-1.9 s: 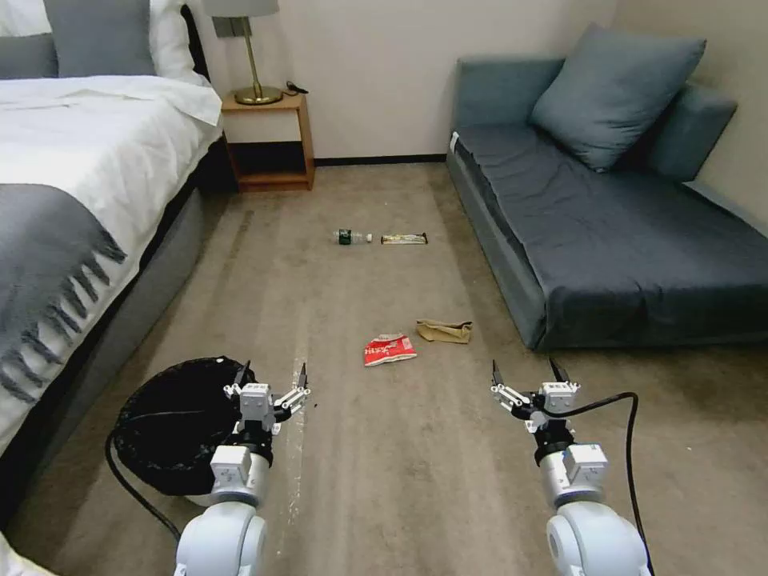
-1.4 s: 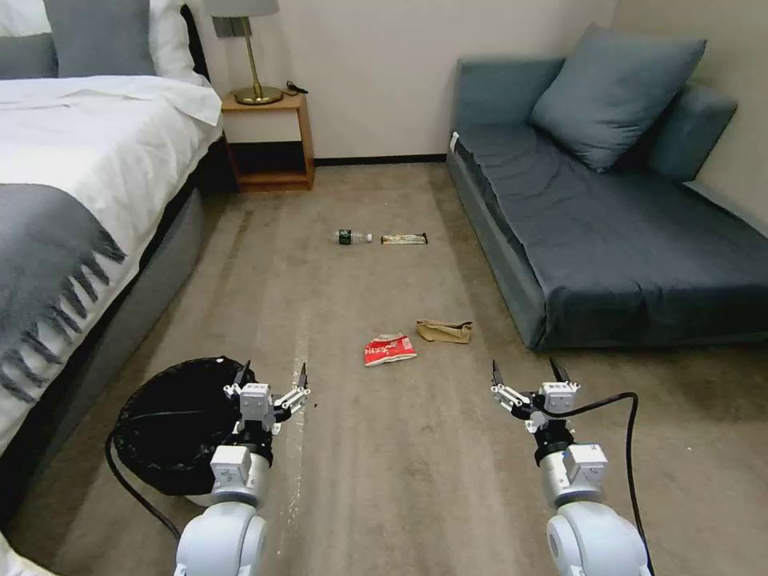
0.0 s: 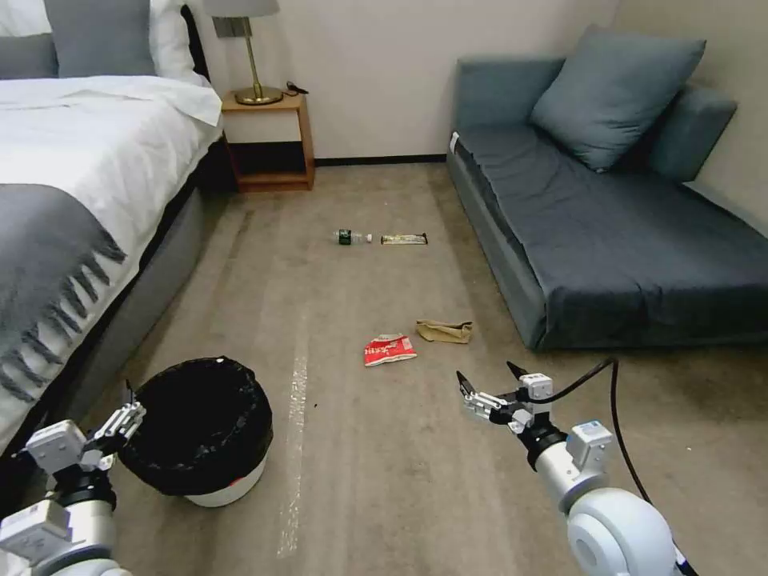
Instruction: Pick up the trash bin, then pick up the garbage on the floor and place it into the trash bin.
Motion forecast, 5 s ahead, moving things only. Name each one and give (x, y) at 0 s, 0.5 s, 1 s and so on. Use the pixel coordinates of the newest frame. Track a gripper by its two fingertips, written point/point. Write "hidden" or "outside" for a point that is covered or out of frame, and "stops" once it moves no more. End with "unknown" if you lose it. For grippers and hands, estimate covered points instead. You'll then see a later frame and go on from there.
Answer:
white trash bin with black liner: (194, 431) (194, 431) (194, 431) (196, 430) (197, 427) (191, 421) (185, 414) (181, 412) (177, 412) (173, 412) (172, 417)
robot's left gripper: (53, 411)/(127, 381) (88, 442)/(148, 406) (124, 471)/(170, 432) (145, 469)/(183, 432) (152, 462)/(170, 446) (156, 444)/(158, 442) (127, 423)/(129, 422) (99, 425)/(102, 423) (101, 424)/(103, 423) (103, 425)/(106, 423) (101, 433)/(104, 431)
robot's right gripper: (509, 365)/(459, 373) (512, 365)/(462, 372) (526, 357)/(477, 360) (535, 355)/(485, 357) (531, 355)/(482, 356) (531, 356)/(482, 356) (530, 356)/(482, 355) (526, 359)/(478, 359) (524, 357)/(476, 358) (523, 360)/(474, 363) (521, 363)/(472, 367)

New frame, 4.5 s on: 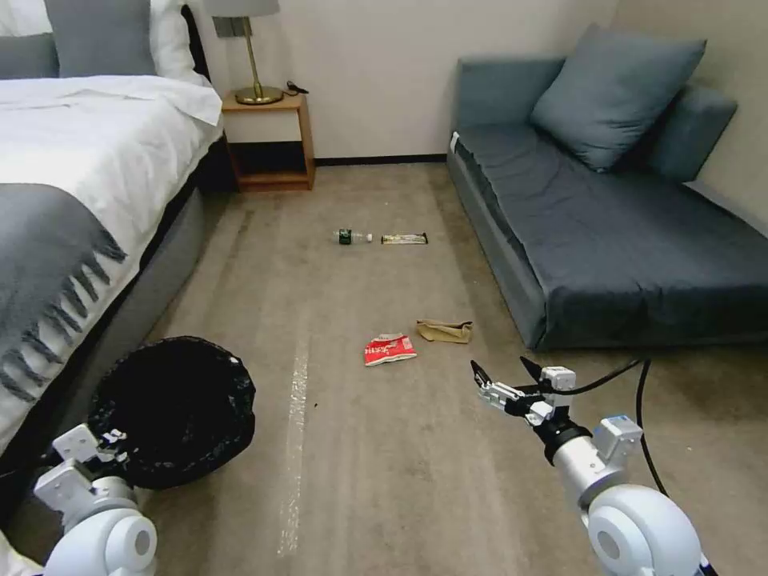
red and white wrapper: (389, 350) (389, 354) (389, 361) (390, 380) (391, 403) (391, 428) (391, 456) (391, 478) (391, 490) stops
brown paper bag: (445, 331) (445, 335) (446, 342) (449, 359) (452, 380) (456, 402) (460, 427) (464, 448) (466, 457) stops
robot's right gripper: (523, 360)/(474, 363) (521, 363)/(472, 367) (520, 362)/(471, 367) (521, 365)/(473, 369) (518, 365)/(470, 369) (517, 364)/(469, 367) (516, 361)/(469, 365) (511, 362)/(464, 367) (487, 360)/(444, 378) (426, 381)/(406, 422) (404, 435)/(396, 480)

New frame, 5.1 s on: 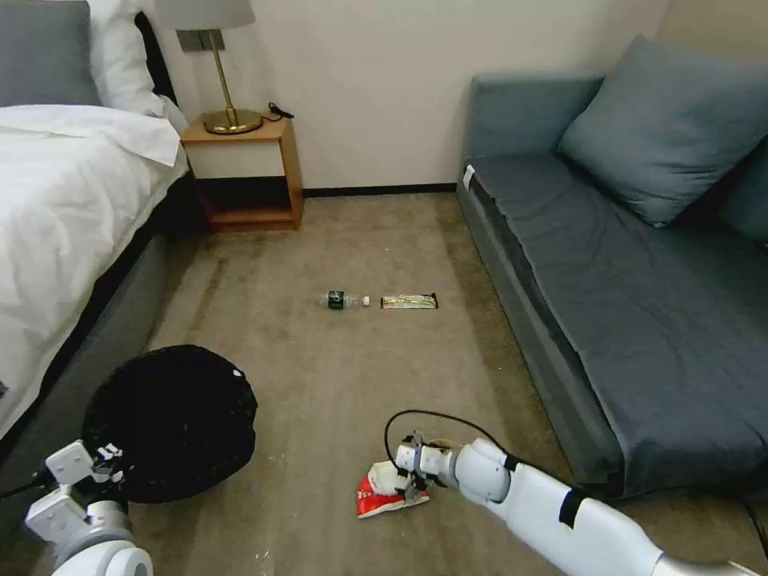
white trash bin with black liner: (170, 424) (169, 427) (170, 429) (165, 435) (165, 439) (166, 439) (166, 438) (167, 437) (169, 435) (175, 435) (184, 435)
red and white wrapper: (391, 491) (390, 493) (390, 493) (390, 492) (390, 492) (390, 492) (390, 492) (390, 492) (385, 490) (367, 454) (281, 394)
robot's left gripper: (97, 435)/(100, 434) (95, 439)/(98, 437) (98, 441)/(101, 439) (88, 447)/(91, 445) (92, 449)/(94, 448) (88, 450)/(91, 449) (92, 449)/(95, 447) (93, 448)/(96, 447) (95, 447)/(98, 446) (102, 445)/(104, 443) (115, 443)/(118, 442)
robot's right gripper: (404, 443)/(396, 489) (397, 460)/(392, 493) (400, 478)/(398, 483) (400, 480)/(400, 481) (405, 473)/(404, 473) (397, 466)/(393, 483) (407, 461)/(398, 503) (407, 467)/(400, 499) (401, 481)/(400, 486) (392, 460)/(392, 460) (315, 366)/(315, 366)

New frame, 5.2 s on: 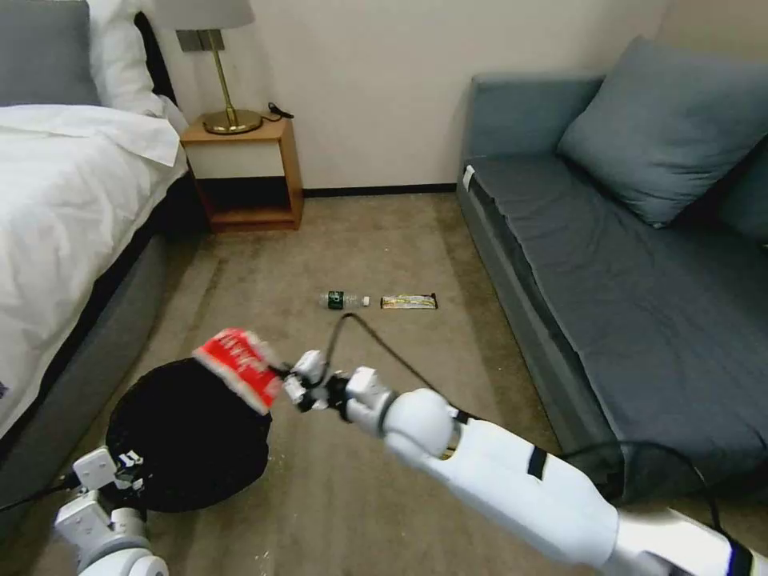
white trash bin with black liner: (187, 434) (192, 419) (193, 413) (192, 414) (190, 413) (190, 416) (191, 415) (192, 415) stops
red and white wrapper: (240, 368) (170, 395) (192, 396) (208, 418) (207, 417) (206, 420) (207, 419) (208, 419) (208, 418) (211, 416) (214, 415)
brown paper bag: (466, 457) (466, 457) (466, 457) hidden (466, 457) (466, 457) (465, 457) (463, 456) (452, 443) (403, 390) (336, 350)
robot's left gripper: (119, 441)/(121, 440) (125, 424)/(127, 423) (126, 417)/(128, 416) (125, 420)/(127, 419) (122, 416)/(125, 415) (120, 419)/(123, 418) (120, 421)/(122, 420) (121, 420)/(124, 419) (120, 419)/(123, 418) (119, 419)/(122, 418) (126, 420)/(128, 419)
robot's right gripper: (268, 370)/(268, 370) (208, 389)/(208, 389) (221, 372)/(208, 390) (270, 351)/(237, 396) (375, 373)/(357, 414) (437, 417)/(421, 458) (450, 433)/(435, 473) (462, 438)/(453, 465) (456, 449)/(454, 454) (430, 407)/(429, 407) (330, 342)/(330, 342)

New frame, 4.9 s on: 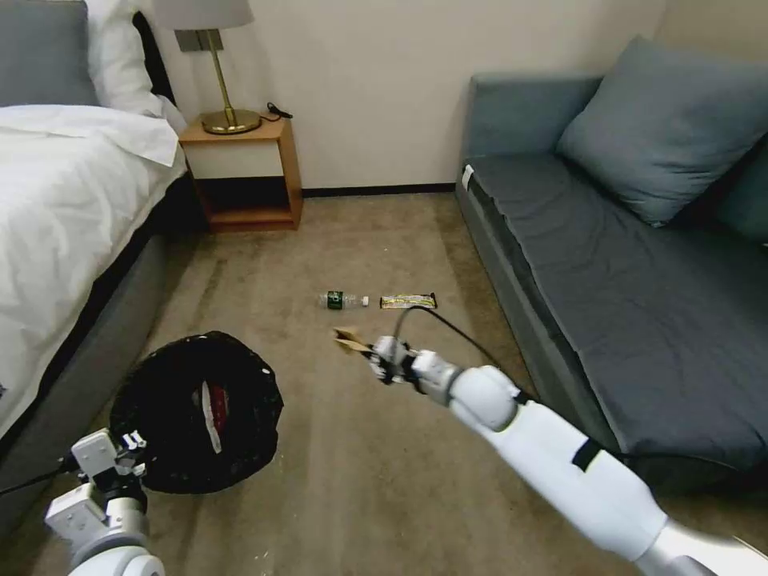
white trash bin with black liner: (196, 413) (202, 413) (211, 402) (210, 397) (211, 399) (212, 406) (212, 408) (197, 404) (190, 412) stops
red and white wrapper: (214, 414) (219, 415) (229, 404) (228, 400) (230, 401) (230, 407) (227, 410) (210, 406) (203, 412) stops
brown paper bag: (364, 347) (241, 358) (195, 355) (204, 367) (210, 398) (233, 409) (234, 408) (218, 404) (212, 410) stops
robot's left gripper: (124, 417)/(127, 416) (132, 419)/(135, 418) (146, 405)/(149, 404) (149, 396)/(151, 395) (146, 401)/(148, 400) (149, 407)/(151, 406) (145, 410)/(147, 409) (127, 409)/(130, 408) (118, 417)/(121, 416) stops
robot's right gripper: (362, 348)/(362, 349) (245, 364)/(245, 364) (198, 361)/(198, 361) (215, 357)/(200, 376) (240, 351)/(207, 395) (257, 348)/(232, 400) (256, 326)/(234, 379) (364, 295)/(327, 323) (396, 325)/(359, 348) (396, 326)/(359, 348) (398, 331)/(362, 354)

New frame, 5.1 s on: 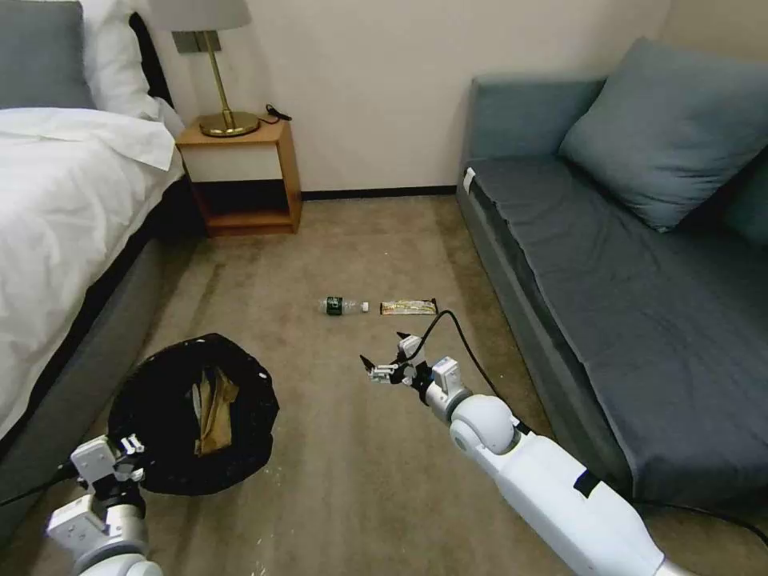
white trash bin with black liner: (193, 414) (192, 413) (194, 413) (192, 415) (191, 415) (191, 416) (190, 413) (185, 412) (181, 410) (178, 416) (175, 418)
red and white wrapper: (206, 413) (205, 412) (206, 413) (204, 414) (203, 414) (203, 415) (199, 413) (196, 412) (193, 410) (191, 416) (190, 418)
brown paper bag: (216, 412) (215, 410) (216, 412) (214, 413) (212, 413) (212, 414) (210, 412) (205, 410) (203, 408) (200, 414) (199, 415)
robot's left gripper: (122, 419)/(125, 417) (121, 419)/(124, 417) (123, 418)/(126, 417) (122, 420)/(124, 419) (121, 420)/(123, 419) (121, 422)/(123, 420) (118, 419)/(121, 418) (114, 419)/(116, 417) (111, 417)/(113, 416) (107, 424)/(109, 422) (104, 424)/(106, 423)
robot's right gripper: (398, 335)/(362, 358) (397, 337)/(362, 360) (400, 342)/(364, 365) (402, 343)/(367, 366) (403, 345)/(368, 369) (403, 347)/(368, 371) (404, 351)/(369, 375) (399, 353)/(365, 379) (388, 351)/(356, 378) (353, 370)/(329, 406) (333, 409)/(316, 450)

